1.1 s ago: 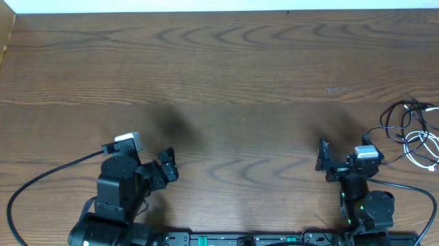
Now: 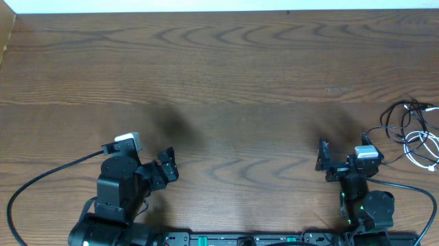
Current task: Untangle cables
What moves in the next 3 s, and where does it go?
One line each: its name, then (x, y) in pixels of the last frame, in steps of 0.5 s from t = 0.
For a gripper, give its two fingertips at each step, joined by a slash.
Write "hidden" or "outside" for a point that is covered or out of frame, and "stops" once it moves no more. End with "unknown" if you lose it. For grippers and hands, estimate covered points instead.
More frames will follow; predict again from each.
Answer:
robot's left gripper: (137, 157)/(172, 149) (127, 163)/(160, 153) (132, 135)/(167, 137) (128, 135)/(163, 135) (127, 139)/(162, 137) stops

